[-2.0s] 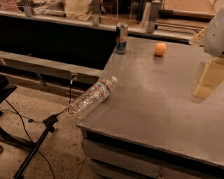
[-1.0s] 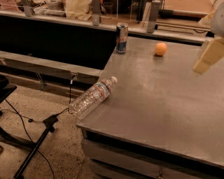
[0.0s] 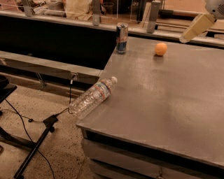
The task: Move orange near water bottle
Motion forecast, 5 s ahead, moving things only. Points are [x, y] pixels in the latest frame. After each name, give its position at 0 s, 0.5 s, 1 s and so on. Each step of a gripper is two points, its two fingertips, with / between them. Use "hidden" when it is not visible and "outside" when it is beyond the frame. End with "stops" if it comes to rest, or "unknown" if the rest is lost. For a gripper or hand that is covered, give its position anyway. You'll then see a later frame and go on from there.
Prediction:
robot gripper: [182, 40]/[205, 6] [178, 41]/[201, 10] [166, 40]/[193, 17] [156, 39]/[184, 23] [149, 42]/[177, 28] [150, 47]/[175, 29] [147, 52]/[171, 30] [147, 54]/[170, 32] [147, 55]/[170, 36] [149, 52]/[165, 41] [154, 50]/[161, 44]

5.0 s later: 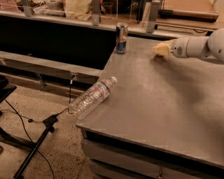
orange: [160, 49] [168, 46] [172, 48] [174, 52] [176, 57] [180, 61] [182, 67] [163, 78] [145, 88] [133, 92] [125, 96]
robot gripper: [154, 50]/[161, 44] [162, 46]/[168, 40] [165, 48]/[171, 41] [167, 54]/[172, 45] [168, 60]/[173, 49] [170, 66]/[174, 53] [171, 72]/[175, 58] [153, 83]/[156, 70] [135, 93]/[138, 79] [124, 97]/[126, 84] [116, 101]/[119, 87]

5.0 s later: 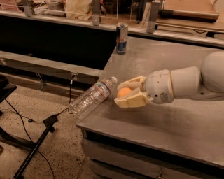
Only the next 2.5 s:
orange: [125, 96] [121, 100] [120, 101] [120, 100] [120, 102] [119, 103]
robot gripper: [116, 101]/[119, 87] [112, 104]/[115, 91] [110, 105]/[114, 92] [110, 106]/[118, 87] [109, 119]/[124, 81] [116, 119]/[130, 76]

